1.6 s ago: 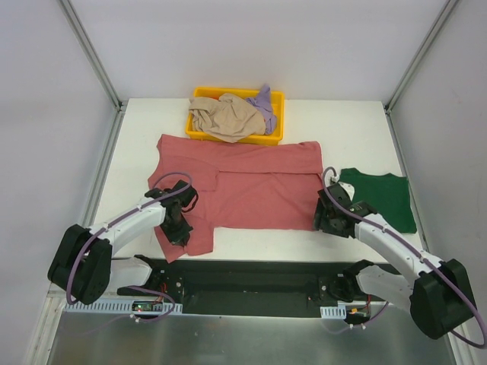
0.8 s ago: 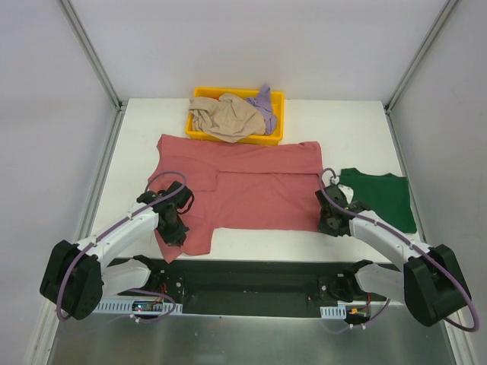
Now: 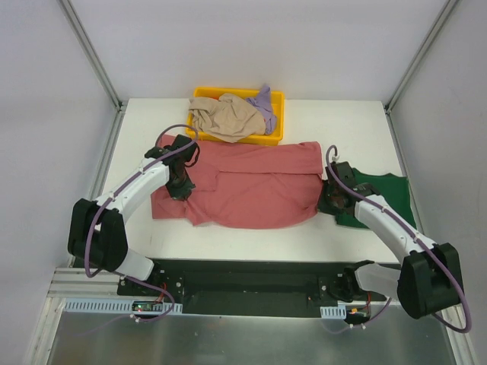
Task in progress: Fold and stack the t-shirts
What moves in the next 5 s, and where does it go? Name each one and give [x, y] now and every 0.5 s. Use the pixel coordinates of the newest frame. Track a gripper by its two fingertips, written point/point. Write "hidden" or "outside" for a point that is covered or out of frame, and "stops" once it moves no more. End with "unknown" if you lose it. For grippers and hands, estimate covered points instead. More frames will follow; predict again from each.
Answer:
salmon-red t-shirt: [237, 183] [237, 178] [237, 173] stops
robot's left gripper: [184, 198]/[184, 198] [179, 176]/[179, 176] [181, 163]/[181, 163] [177, 157]/[186, 154] [172, 169]/[195, 157] [188, 174]/[208, 161] [190, 144]/[210, 132] [187, 151]/[208, 141] [183, 164]/[205, 155] [152, 141]/[172, 127] [178, 170]/[197, 156]
robot's right gripper: [319, 209]/[319, 209] [319, 188]/[319, 188] [319, 176]/[319, 176] [316, 169]/[319, 170] [293, 167]/[315, 171] [287, 182]/[308, 185] [291, 183]/[313, 186] [293, 185]/[314, 188] [294, 186]/[316, 189] [295, 185]/[317, 187] [283, 151]/[303, 154]

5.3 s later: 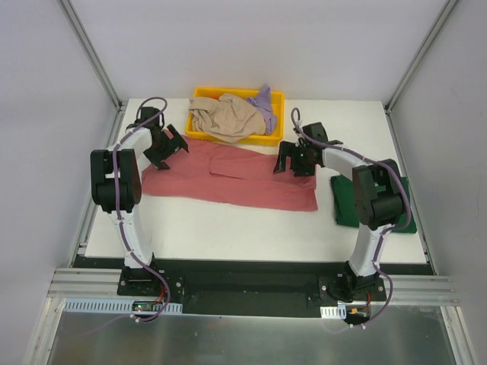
salmon-red t-shirt: [230, 175] [206, 176] [188, 174] [181, 171] [180, 169] [179, 168] [178, 167] [178, 168] [176, 169] stops
robot's left gripper: [169, 166]/[187, 151] [150, 145]/[166, 129] [158, 126]/[166, 105] [150, 122]/[155, 101] [160, 124]/[170, 105] [175, 162]/[195, 148] [188, 231]/[204, 226] [189, 240]/[195, 239] [189, 242]/[189, 242] [188, 249]/[190, 248] [186, 257]/[191, 256]
robot's right gripper: [274, 172]/[294, 175] [234, 211]/[252, 211] [205, 219]/[220, 217] [190, 225]/[203, 222] [197, 219]/[214, 214] [225, 210]/[244, 205] [235, 210]/[255, 207] [233, 210]/[253, 207] [234, 216]/[239, 215] stops

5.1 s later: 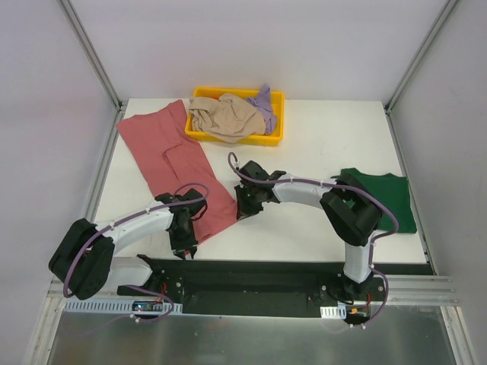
salmon-red t-shirt: [174, 172] [179, 175] [182, 177] [182, 177] [173, 165] [171, 160] [170, 158] [170, 157] [170, 157] [170, 157] [178, 171]
robot's left gripper: [186, 258]/[191, 257] [185, 253]/[205, 248] [196, 254]/[198, 254] [202, 252]/[203, 252] [178, 213]/[179, 213] [157, 185]/[157, 184] [151, 174]/[151, 173] [143, 175]/[155, 166] [152, 172]/[171, 155] [186, 163]/[201, 146] [177, 158]/[193, 142]
robot's right gripper: [238, 218]/[239, 218] [248, 218]/[249, 218] [251, 220]/[252, 220] [250, 219]/[250, 219] [217, 180]/[217, 179] [202, 152]/[202, 152] [195, 145]/[195, 145] [193, 146]/[200, 143] [190, 162]/[207, 154] [193, 182]/[208, 174] [198, 187]/[211, 177]

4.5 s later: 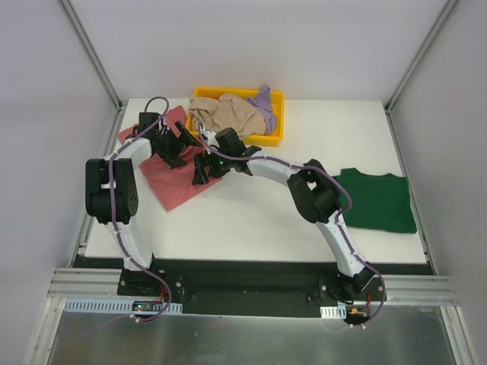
salmon-red t-shirt: [170, 157] [179, 172] [193, 194] [202, 200] [200, 199] [200, 200] [202, 201] [219, 205] [232, 205] [227, 199] [222, 195]
robot's left gripper: [187, 161]/[201, 144] [177, 158]/[193, 142] [193, 186]/[214, 173] [196, 184]/[221, 178] [196, 259]/[218, 254] [209, 261]/[216, 258] [213, 261]/[214, 261] [229, 257]/[230, 257] [234, 246]/[234, 246] [216, 217]/[216, 217] [203, 204]/[204, 204]
robot's right gripper: [194, 183]/[209, 175] [198, 187]/[211, 177] [221, 211]/[236, 202] [235, 207]/[254, 201] [250, 215]/[266, 212] [252, 220]/[265, 218] [263, 218]/[263, 218] [280, 222]/[280, 222] [285, 210]/[285, 210] [257, 170]/[257, 170] [243, 154]/[243, 154]

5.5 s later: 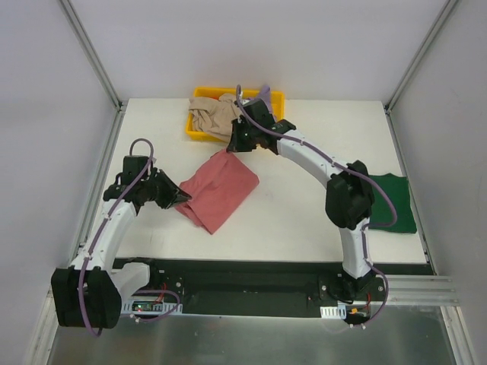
salmon-red t-shirt: [217, 190] [215, 190] [215, 190] [213, 190] [220, 192] [237, 200] [241, 202] [241, 202] [239, 203] [263, 209] [316, 204]
robot's left gripper: [189, 196]/[190, 196] [174, 200]/[188, 183] [184, 183]/[200, 165] [175, 198]/[190, 179] [182, 186]/[198, 168] [210, 175]/[231, 164] [196, 182]/[218, 172] [192, 196]/[214, 187] [183, 198]/[205, 187] [176, 200]/[199, 189] [174, 200]/[197, 189]
robot's right gripper: [229, 149]/[229, 149] [214, 147]/[226, 147] [224, 167]/[244, 163] [224, 180]/[243, 176] [236, 201]/[256, 198] [258, 210]/[282, 209] [257, 195]/[280, 194] [260, 200]/[283, 199] [255, 197]/[269, 197] [280, 199]/[280, 199] [337, 189]/[337, 189]

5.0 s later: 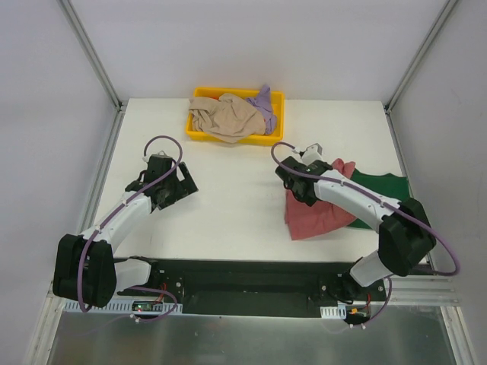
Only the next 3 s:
salmon-red t-shirt: [320, 203] [343, 196] [358, 187] [366, 186] [369, 194] [373, 200] [375, 202]
robot's right gripper: [340, 188]/[341, 188] [362, 180]/[362, 180] [375, 168]/[375, 168] [381, 168]/[381, 168] [391, 179]/[391, 179] [386, 186]/[414, 191] [372, 167]/[400, 178]

